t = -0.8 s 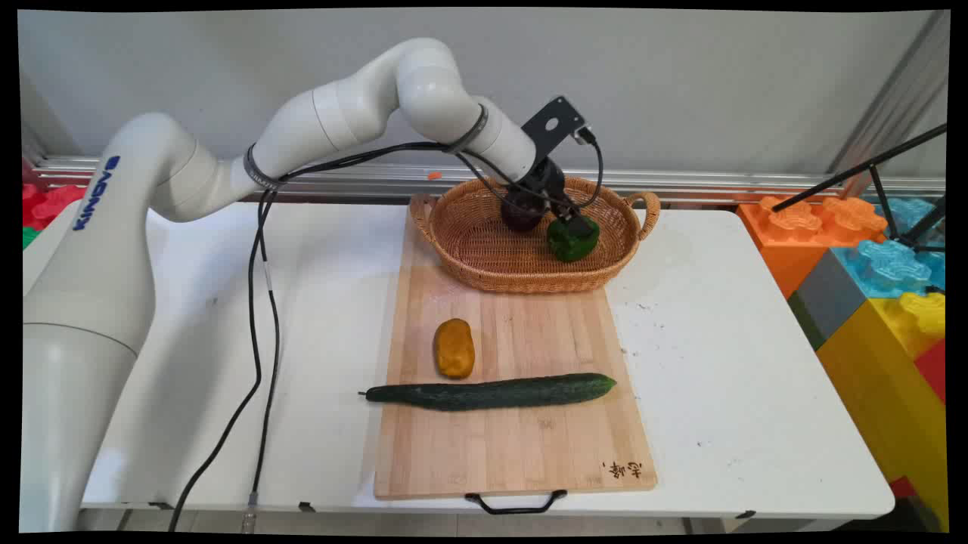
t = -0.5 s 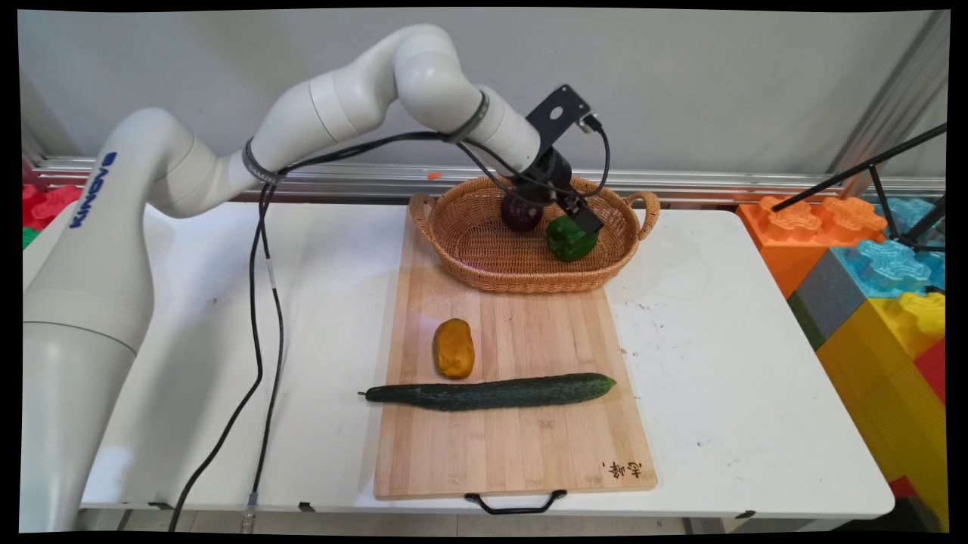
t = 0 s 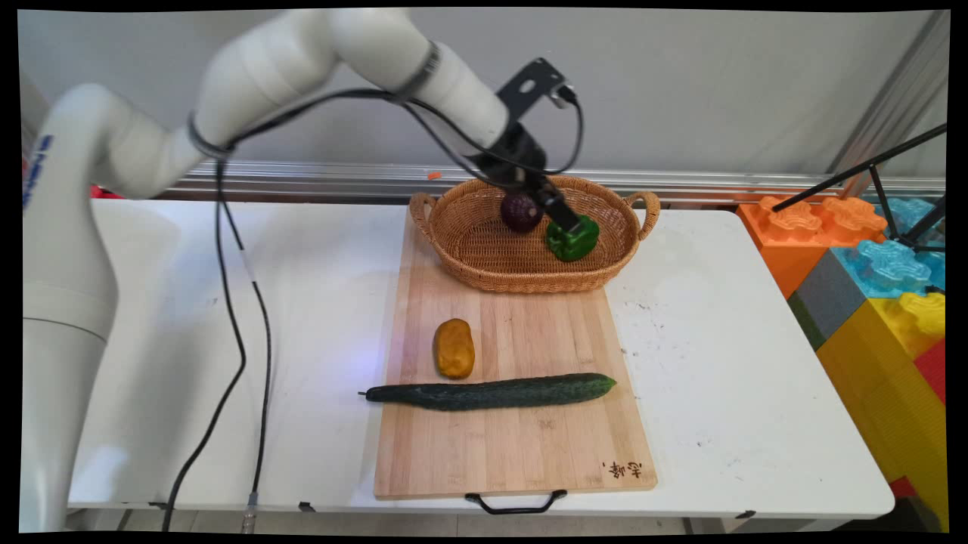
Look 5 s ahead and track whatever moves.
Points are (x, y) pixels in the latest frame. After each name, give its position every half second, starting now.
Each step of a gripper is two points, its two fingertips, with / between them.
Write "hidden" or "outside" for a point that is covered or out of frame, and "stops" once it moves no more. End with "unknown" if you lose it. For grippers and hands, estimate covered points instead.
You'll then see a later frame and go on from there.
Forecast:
yellow-brown potato: (454, 348) (454, 348) (454, 348) (454, 348) (455, 348) (455, 348) (447, 342) (443, 340) (443, 319) (451, 276) (459, 234)
black robot gripper: (575, 228)/(561, 196) (523, 263)/(515, 223) (471, 298)/(469, 249) (464, 319)/(461, 271) (463, 339)/(460, 292) (463, 358)/(458, 313) (453, 351)/(450, 311) (449, 348)/(446, 310) (448, 326)/(445, 290) (457, 283)/(452, 250) (466, 239)/(459, 209)

